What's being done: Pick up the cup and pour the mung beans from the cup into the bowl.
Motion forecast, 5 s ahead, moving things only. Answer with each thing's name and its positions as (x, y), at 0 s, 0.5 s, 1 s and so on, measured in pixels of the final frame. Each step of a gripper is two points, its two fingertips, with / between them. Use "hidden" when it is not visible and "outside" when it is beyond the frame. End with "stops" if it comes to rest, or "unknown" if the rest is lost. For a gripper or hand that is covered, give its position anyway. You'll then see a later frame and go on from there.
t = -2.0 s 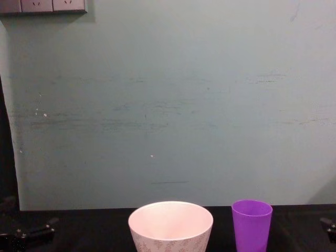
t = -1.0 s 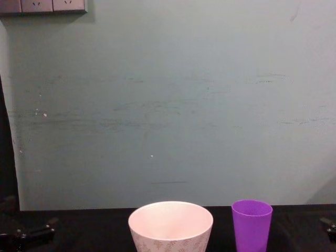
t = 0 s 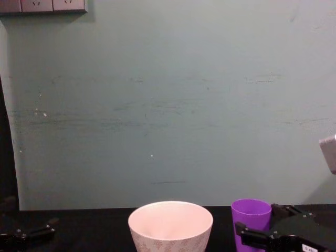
purple plastic cup: (251, 228) (251, 222) (252, 216) (253, 209) (258, 201) (264, 193) (268, 188) stops
robot's right gripper: (238, 228)/(272, 210) (233, 225)/(267, 209) (228, 224)/(259, 211) (233, 204)/(257, 196) (243, 184)/(268, 174) (247, 182)/(271, 172) stops

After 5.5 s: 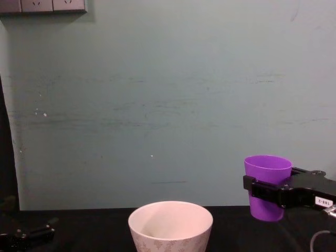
purple plastic cup: (268, 188) (268, 188) (268, 188) (267, 188) (264, 187) (253, 181) (226, 172) (207, 171) (201, 179) (197, 183) (194, 184)
robot's right gripper: (246, 182)/(271, 172) (246, 182)/(271, 172) (246, 182)/(271, 172) (246, 182)/(271, 172) (246, 182)/(271, 172) (234, 182)/(256, 165) (209, 182)/(224, 153) (198, 190)/(204, 157) (196, 200)/(191, 166) (191, 203)/(185, 170) (189, 203)/(181, 171)

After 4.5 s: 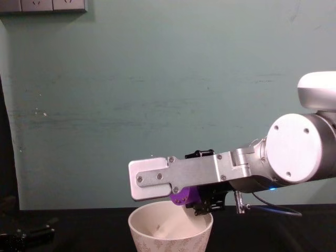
purple plastic cup: (197, 183) (194, 184) (190, 184) (187, 185) (184, 186) (181, 187) (184, 185) (206, 177) (224, 183) (239, 195) (253, 207)
mung beans: (182, 200) (181, 200) hidden hidden hidden hidden (166, 240) hidden (166, 240) stops
robot's right gripper: (191, 203)/(185, 170) (189, 203)/(181, 171) (188, 203)/(178, 171) (188, 203)/(175, 173) (187, 205)/(172, 176) (187, 204)/(166, 178) (187, 201)/(161, 181) (206, 195)/(200, 162) (213, 196)/(229, 166) (226, 198)/(249, 180) (234, 207)/(259, 192)

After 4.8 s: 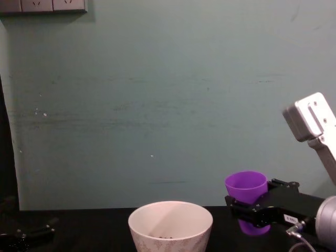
purple plastic cup: (249, 202) (260, 215) (263, 223) (267, 231) (270, 237) stops
robot's right gripper: (229, 202)/(254, 186) (239, 213)/(265, 198) (243, 221)/(268, 207) (242, 233)/(272, 217) (239, 191)/(276, 174) (277, 172)/(316, 158) (299, 199)/outside (301, 208)/outside stops

